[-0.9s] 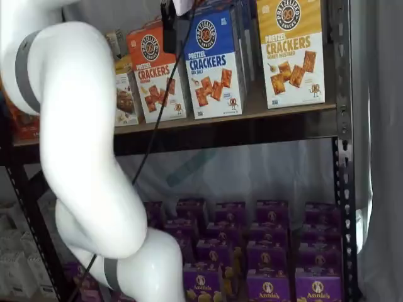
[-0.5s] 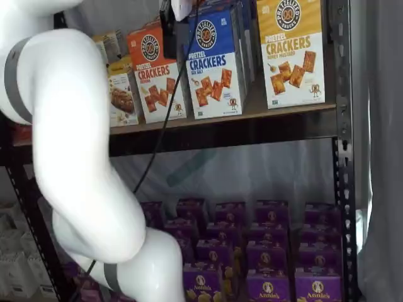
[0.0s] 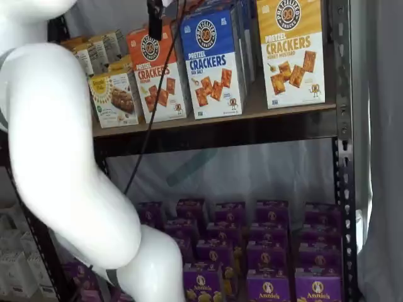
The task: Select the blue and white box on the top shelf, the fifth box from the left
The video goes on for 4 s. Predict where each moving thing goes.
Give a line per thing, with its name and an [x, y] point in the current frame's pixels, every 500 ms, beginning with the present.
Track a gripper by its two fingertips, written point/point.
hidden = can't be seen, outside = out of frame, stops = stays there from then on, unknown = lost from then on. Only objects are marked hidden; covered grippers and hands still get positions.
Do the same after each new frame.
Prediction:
black two-finger gripper: [154, 40]/[159, 39] [172, 25]/[176, 25] [191, 29]/[194, 28] [197, 36]/[200, 35] [198, 39]/[202, 38] [198, 44]/[202, 41] [198, 48]/[202, 45] stops

